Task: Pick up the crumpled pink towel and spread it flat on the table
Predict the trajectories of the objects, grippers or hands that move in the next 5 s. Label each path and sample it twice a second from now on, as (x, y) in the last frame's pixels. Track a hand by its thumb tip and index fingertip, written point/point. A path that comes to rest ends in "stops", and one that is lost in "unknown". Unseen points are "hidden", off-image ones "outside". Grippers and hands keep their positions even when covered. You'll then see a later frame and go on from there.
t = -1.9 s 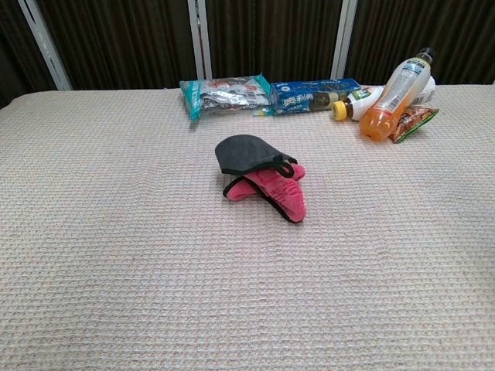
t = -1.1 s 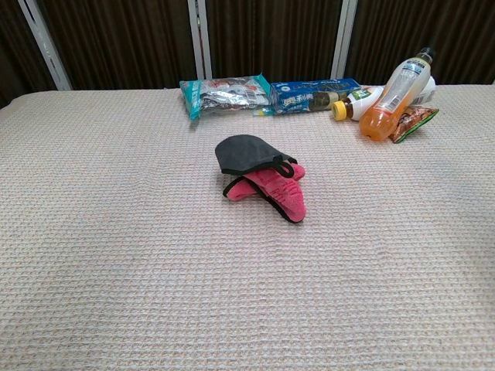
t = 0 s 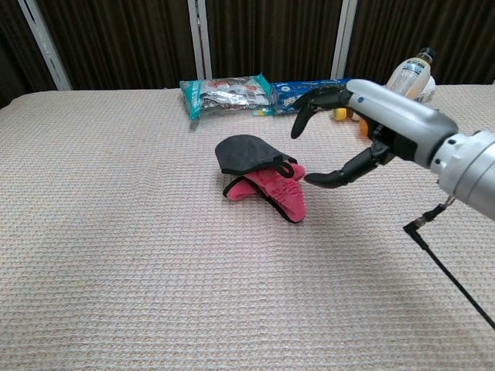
right robot hand: (306, 178)/(293, 137) (278, 178)/(271, 143) (278, 177)/(274, 142) (282, 165)/(282, 134) (292, 153)/(291, 132) (297, 150)/(293, 134) (296, 145)/(290, 131) (294, 157)/(284, 132) (286, 175)/(275, 142) (277, 188)/(267, 135) (280, 185)/(270, 141)

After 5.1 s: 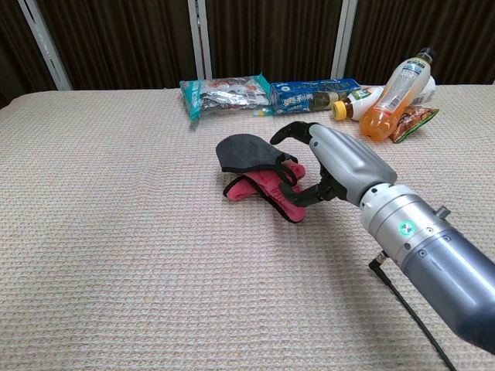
pink and gray towel: (261, 175) (261, 175) (261, 175) (261, 175) (261, 175) (263, 175) (258, 163) (258, 125) (250, 108) (233, 94) (232, 93)
left robot hand: outside outside outside outside outside outside outside outside (15, 182)/(14, 80) (61, 164)/(53, 66) (106, 129)/(97, 58)
right robot hand: (281, 184)/(271, 143) (278, 184)/(271, 144) (275, 173)/(268, 150) (272, 168)/(267, 153) (270, 159)/(266, 152) (272, 157)/(268, 155) (269, 108)/(266, 103) (267, 6)/(263, 1) outside outside outside

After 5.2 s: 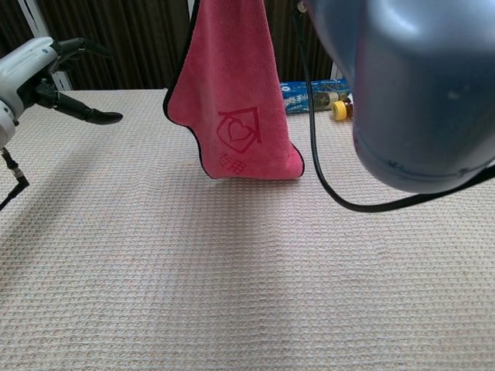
pink and gray towel: (231, 92) (232, 93) (236, 93) (238, 91) (237, 90) (241, 84) (252, 68) (273, 63) (290, 60) (298, 80) (292, 118)
left robot hand: (121, 117)/(112, 55) (159, 119)/(155, 80) (188, 127)/(182, 95) (192, 119)/(187, 99) (187, 106)/(184, 95) (184, 102)/(182, 91) outside outside outside (239, 33)/(238, 20) (226, 64)/(224, 50)
right robot hand: outside outside outside outside outside outside outside outside outside (357, 23)/(353, 18) (352, 57)/(349, 52)

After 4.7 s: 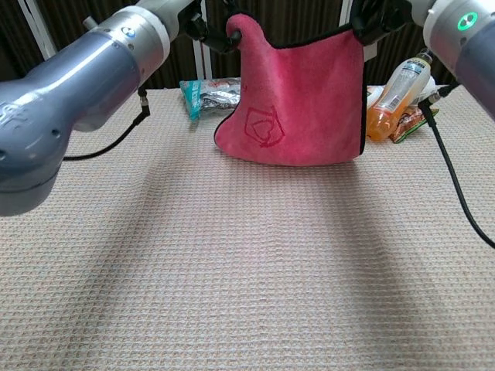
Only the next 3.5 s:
pink and gray towel: (298, 99) (287, 134) (279, 154) (273, 174) (267, 191) (265, 205) (266, 235) (267, 242)
left robot hand: (239, 33)/(238, 20) (214, 91)/(211, 76) (192, 132)/(192, 114) (179, 166)/(180, 146) (167, 195)/(170, 172) (158, 220)/(161, 194) (162, 274)/(176, 222) (144, 292)/(173, 194)
right robot hand: (357, 23)/(353, 18) (349, 87)/(346, 82) (370, 132)/(366, 129) (382, 164)/(376, 163) (377, 193)/(370, 191) (371, 226)/(364, 223) (372, 264)/(345, 210) (384, 299)/(348, 200)

